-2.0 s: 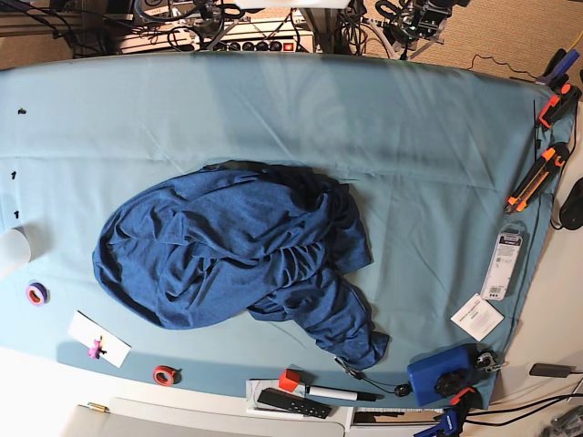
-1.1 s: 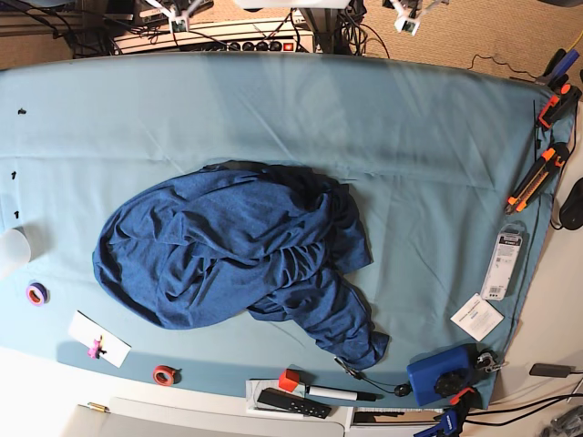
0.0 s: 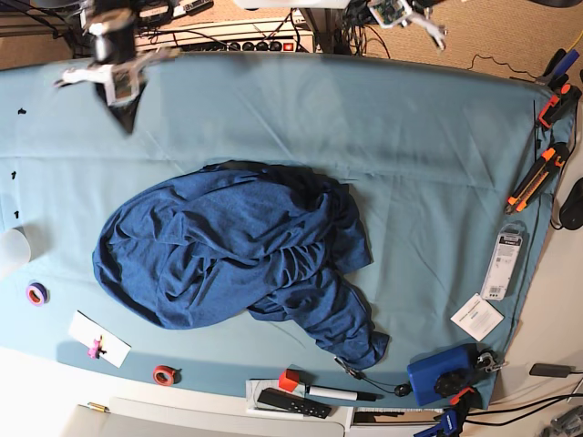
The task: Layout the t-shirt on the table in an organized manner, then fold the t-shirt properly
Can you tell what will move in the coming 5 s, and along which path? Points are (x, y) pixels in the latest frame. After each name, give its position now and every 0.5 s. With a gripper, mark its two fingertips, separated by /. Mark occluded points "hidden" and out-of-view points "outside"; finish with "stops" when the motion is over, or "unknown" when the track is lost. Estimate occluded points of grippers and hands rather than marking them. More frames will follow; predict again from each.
blue long-sleeved t-shirt: (242, 250) (242, 250) (242, 250) (242, 250) (244, 251) (231, 238) (215, 222) (206, 212) stops
robot's left gripper: (347, 25)/(346, 24) (368, 111)/(367, 110) (389, 151)/(367, 129) (394, 163)/(371, 142) (394, 163)/(371, 142) (394, 177)/(370, 156) (392, 174)/(368, 154) (360, 174)/(334, 159) (328, 175)/(303, 165) (317, 199)/(295, 192) (310, 195)/(305, 193)
robot's right gripper: (127, 125)/(126, 125) (98, 184)/(91, 184) (125, 181)/(102, 170) (141, 207)/(128, 188) (158, 227)/(157, 225) (94, 200)/(92, 199) (24, 124)/(23, 123) (41, 123)/(27, 114) stops

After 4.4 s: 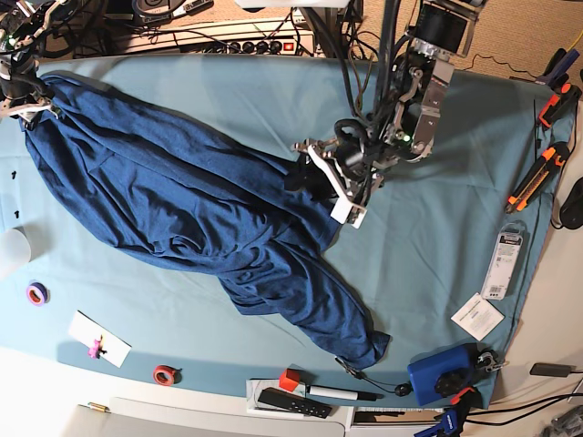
blue long-sleeved t-shirt: (206, 210) (206, 210) (206, 210) (218, 205) (232, 203) (246, 201) stops
robot's left gripper: (319, 199)/(295, 192) (312, 196)/(304, 193) (309, 192)/(308, 192) (360, 201)/(359, 201) (414, 178)/(413, 178) (409, 163)/(394, 158) (418, 116)/(404, 99) (427, 86)/(416, 67) (463, 33)/(456, 12) (527, 25)/(522, 3) (538, 97)/(527, 78)

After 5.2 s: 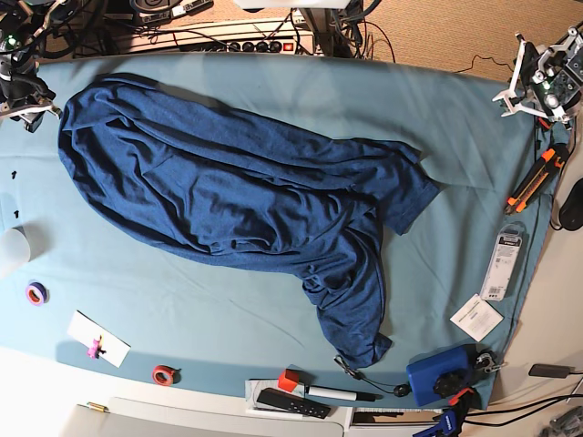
robot's left gripper: (542, 106)/(532, 88) (533, 95)/(524, 78) (528, 62)/(522, 45) (451, 154)/(440, 138) (412, 180)/(398, 166) (439, 182)/(417, 169) (420, 181)/(398, 172) (419, 173)/(398, 170) (410, 177)/(388, 174) (410, 177)/(389, 174) (400, 177)/(399, 177)
robot's right gripper: (43, 124)/(29, 115) (42, 122)/(28, 113) (41, 122)/(28, 113) (41, 122)/(28, 113) (43, 122)/(29, 113) (49, 125)/(35, 117) (50, 125)/(36, 117) (51, 125)/(36, 117) (71, 117)/(57, 108) (90, 102)/(80, 93) (92, 111)/(91, 111)

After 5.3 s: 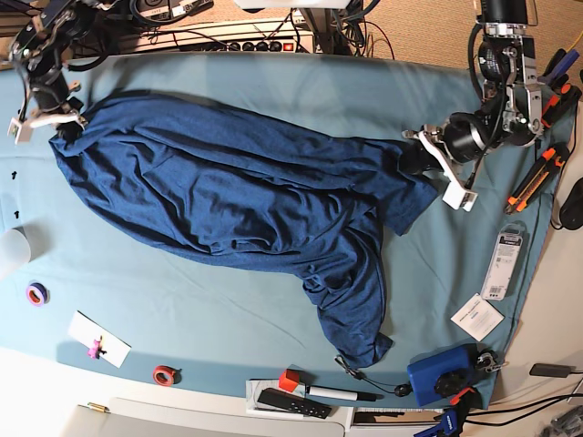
blue long-sleeved t-shirt: (251, 202) (252, 201) (252, 200) (252, 200) (254, 200) (262, 198) (269, 191) stops
robot's left gripper: (407, 176)/(406, 175) (459, 167)/(458, 167) (430, 151)/(413, 149) (402, 166)/(385, 163) (406, 171)/(405, 170) (444, 151)/(443, 151) (455, 132)/(454, 132) (466, 134)/(452, 135) (471, 140)/(456, 140) (534, 158)/(518, 159) (534, 166)/(518, 167)
robot's right gripper: (82, 134)/(81, 133) (61, 142)/(60, 141) (60, 141)/(58, 140) (61, 137)/(60, 136) (61, 137)/(60, 136) (63, 138)/(62, 137) (65, 135)/(64, 135) (68, 140)/(55, 132) (62, 140)/(48, 133) (65, 133)/(52, 126) (63, 178)/(49, 172)

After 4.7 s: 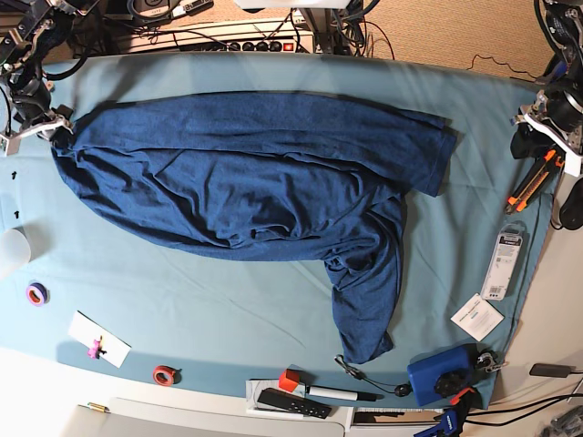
blue long-sleeved t-shirt: (269, 188) (269, 188) (269, 188) (269, 188) (269, 188) (269, 188) (268, 188) (268, 188) (263, 191) stops
robot's left gripper: (537, 161)/(521, 162) (536, 194)/(520, 194) (479, 243)/(461, 239) (413, 276)/(394, 268) (358, 280)/(337, 270) (337, 277)/(337, 277) (353, 265)/(335, 252) (318, 273)/(309, 264) (282, 287)/(281, 286) (208, 371)/(208, 370) (238, 385)/(237, 384)
robot's right gripper: (73, 142)/(60, 135) (69, 210)/(55, 205) (180, 213)/(162, 217) (262, 168)/(245, 176) (270, 155)/(253, 163) (270, 155)/(253, 163) (270, 155)/(253, 163) (271, 155)/(253, 163) (271, 155)/(253, 163) (273, 148)/(255, 156) (264, 145)/(246, 152)

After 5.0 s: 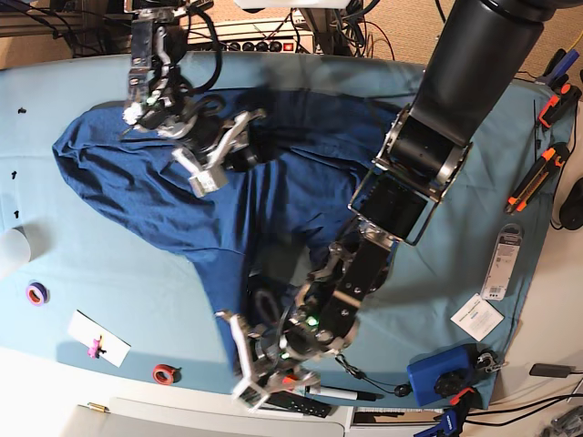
blue long-sleeved t-shirt: (260, 194) (261, 195) (260, 194) (260, 194) (260, 194) (259, 194) (257, 196) (245, 194) (235, 192) (228, 192) (228, 192)
robot's left gripper: (238, 385)/(237, 384) (249, 371)/(248, 370) (230, 379)/(212, 363) (278, 368)/(260, 352) (325, 348)/(307, 335) (341, 342)/(323, 329) (389, 284)/(373, 272) (383, 284)/(368, 271) (395, 314)/(379, 302) (393, 294)/(380, 278) (361, 260)/(347, 242)
robot's right gripper: (264, 145)/(246, 152) (186, 176)/(169, 175) (173, 225)/(152, 224) (203, 259)/(185, 258) (196, 257)/(179, 256) (196, 244)/(195, 244) (155, 254)/(154, 253) (101, 247)/(100, 247) (60, 242)/(59, 242) (44, 239)/(44, 238) (46, 238)/(45, 237)

